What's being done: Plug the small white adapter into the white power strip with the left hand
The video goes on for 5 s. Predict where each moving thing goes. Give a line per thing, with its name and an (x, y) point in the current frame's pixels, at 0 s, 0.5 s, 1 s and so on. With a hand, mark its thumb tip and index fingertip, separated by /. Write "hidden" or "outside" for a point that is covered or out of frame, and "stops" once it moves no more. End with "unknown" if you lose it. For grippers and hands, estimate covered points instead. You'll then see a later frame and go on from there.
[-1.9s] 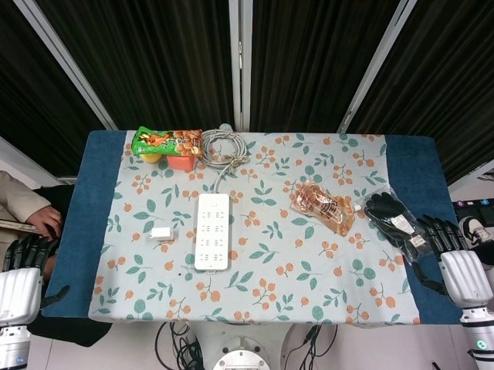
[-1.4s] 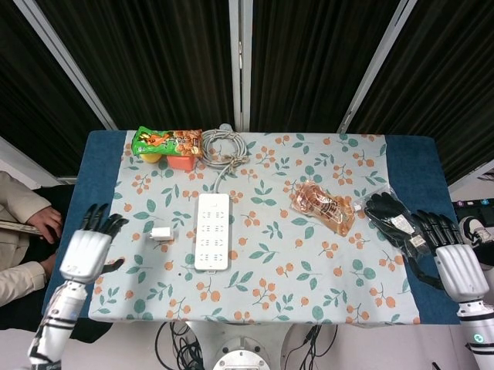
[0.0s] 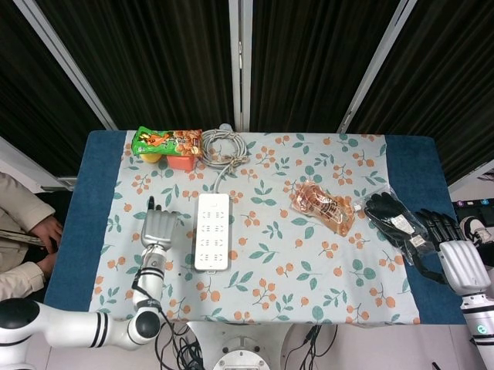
small white adapter: hidden hidden (175, 222) (190, 207) (180, 214) (172, 218) (171, 219) (171, 219) (171, 219) (171, 218) (180, 218)
left robot hand: (166, 240)/(176, 216) (164, 240)/(171, 221) (175, 230)/(178, 214) (188, 214)/(186, 200) (180, 221)/(177, 207) (168, 224)/(167, 210) (164, 226)/(166, 203) (167, 225)/(169, 203) (169, 224)/(170, 207) (170, 224)/(170, 210) (178, 225)/(179, 210)
right robot hand: (414, 255)/(416, 213) (417, 256)/(420, 213) (419, 257)/(422, 213) (419, 257)/(422, 213) (421, 257)/(424, 213) (421, 257)/(425, 214) (421, 257)/(425, 214) (430, 251)/(435, 207) (434, 248)/(440, 203) (431, 250)/(436, 205) (428, 251)/(433, 206)

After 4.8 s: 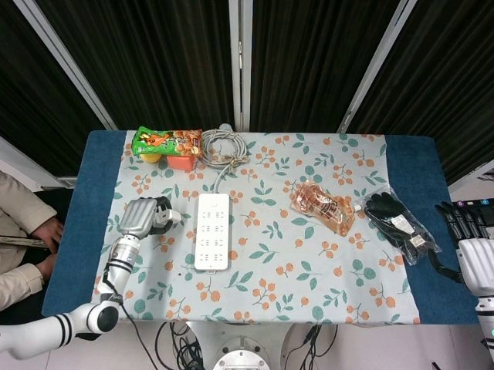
small white adapter: (171, 217) (192, 221) (201, 224) (201, 224) (203, 224) (202, 224) (202, 224) (203, 223) (204, 224) (204, 225) (204, 228)
left robot hand: (170, 223)/(169, 209) (191, 228)/(194, 212) (203, 230)/(208, 215) (203, 230)/(208, 215) (205, 230)/(208, 216) (204, 230)/(208, 216) (204, 230)/(208, 216) (205, 230)/(209, 215) (205, 231)/(209, 216) (205, 233)/(209, 217) (205, 235)/(209, 220)
right robot hand: (430, 251)/(435, 206) (426, 251)/(431, 207) (430, 253)/(436, 209) (431, 254)/(438, 209) (434, 254)/(440, 209) (434, 254)/(440, 209) (434, 254)/(440, 209) (436, 254)/(442, 210) stops
person's right hand: (56, 255)/(57, 261) (56, 255)/(57, 261) (56, 255)/(57, 261) (56, 255)/(57, 261) (56, 256)/(57, 262) (56, 256)/(57, 262) (55, 255)/(57, 262) (29, 246)/(33, 253) outside outside outside

